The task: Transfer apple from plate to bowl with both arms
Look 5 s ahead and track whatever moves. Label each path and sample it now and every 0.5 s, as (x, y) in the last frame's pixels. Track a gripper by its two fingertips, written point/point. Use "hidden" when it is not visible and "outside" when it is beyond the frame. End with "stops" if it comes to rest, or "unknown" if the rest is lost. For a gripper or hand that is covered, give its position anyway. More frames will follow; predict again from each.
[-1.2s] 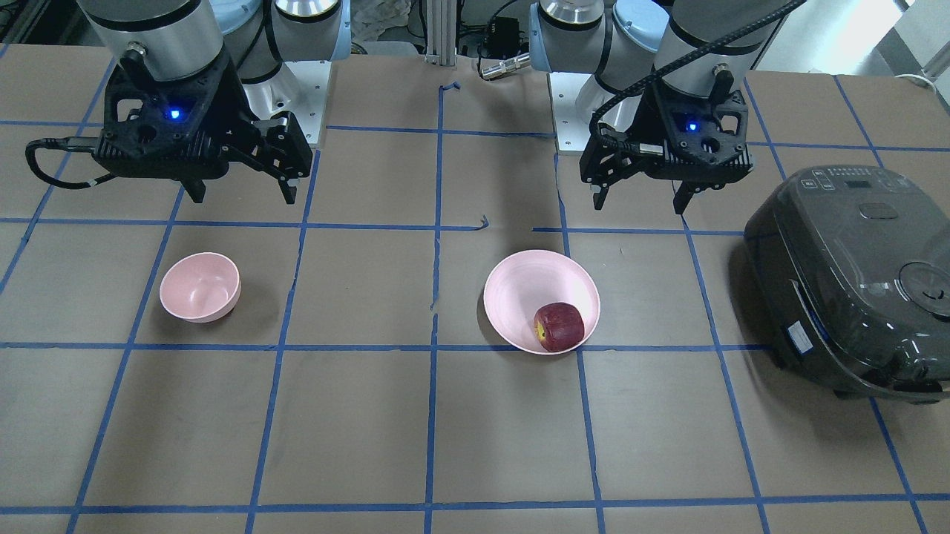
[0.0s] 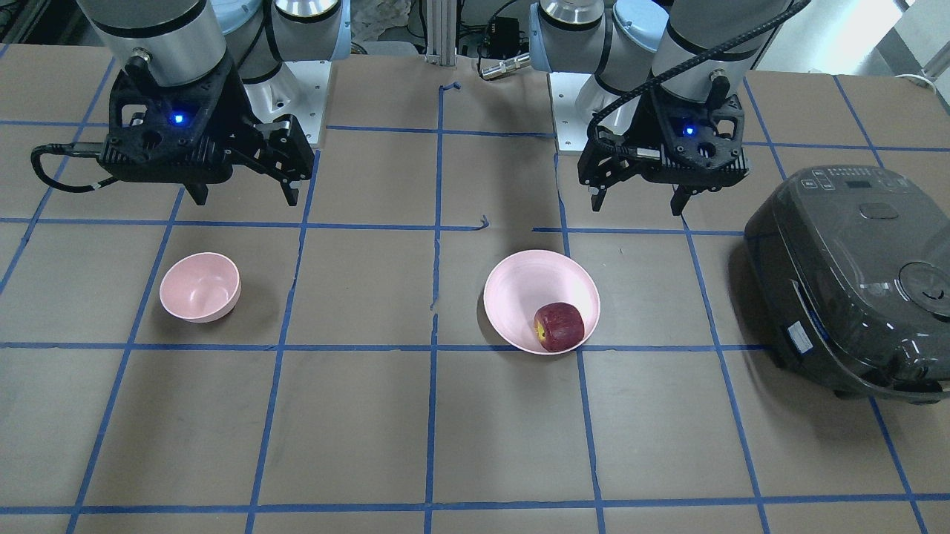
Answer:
red apple: (558, 325) (558, 325) (558, 325) (558, 325) (558, 325) (558, 325) (558, 325) (559, 328) (556, 331) (534, 321) (511, 311)
small pink bowl: (199, 286) (199, 286) (199, 286) (199, 286) (199, 286) (199, 286) (199, 286) (199, 286) (208, 288) (258, 300) (301, 305)
robot's left gripper: (670, 211)/(598, 208) (671, 212)/(599, 209) (670, 212)/(598, 209) (669, 216)/(597, 213) (630, 271)/(567, 277) (597, 296)/(544, 307) (580, 301)/(531, 314) (576, 310)/(532, 322) (571, 322)/(535, 330) (558, 317)/(519, 322) (520, 300)/(478, 300)
robot's right gripper: (291, 198)/(209, 198) (292, 200)/(210, 200) (292, 200)/(209, 200) (291, 200)/(209, 200) (231, 217)/(149, 215) (124, 233)/(48, 232) (168, 271)/(107, 273) (184, 292)/(136, 294) (171, 294)/(164, 294) (191, 307)/(188, 308) (300, 303)/(298, 303)

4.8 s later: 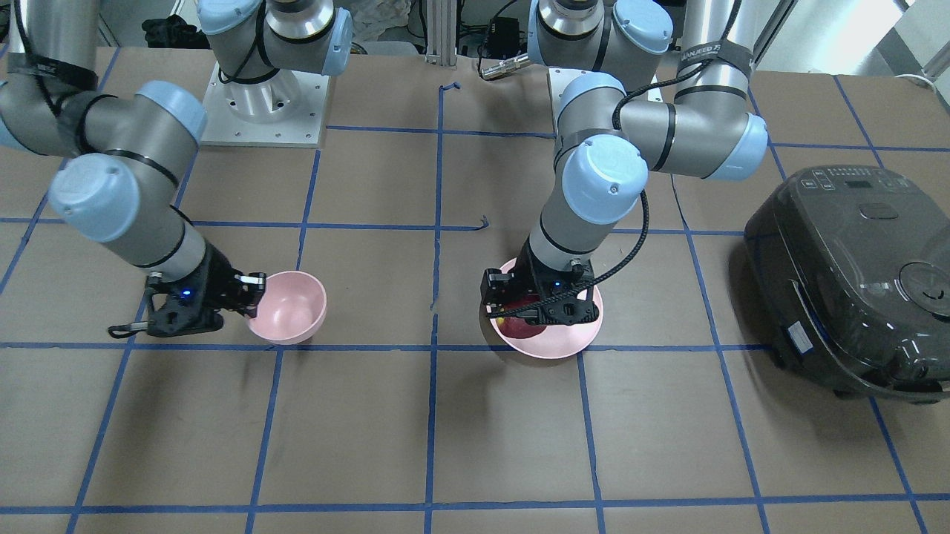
red apple: (521, 316) (499, 305) (476, 294) (441, 289) (399, 285) (372, 285) (370, 291) stops
small pink bowl: (287, 307) (319, 303) (352, 299) (362, 298) stops
robot's left gripper: (538, 308)/(497, 310) (504, 294)/(462, 292) (493, 288)/(451, 285) (456, 277)/(415, 272) (416, 275)/(374, 269) (388, 282)/(347, 277) (382, 286)/(341, 281) (389, 287)/(338, 281) (435, 300)/(379, 291) (560, 288)/(499, 281) (646, 229)/(578, 227)
robot's right gripper: (250, 311)/(247, 311) (329, 295)/(326, 295) (338, 295)/(301, 298) (305, 241)/(235, 244) (288, 183)/(209, 186) stops

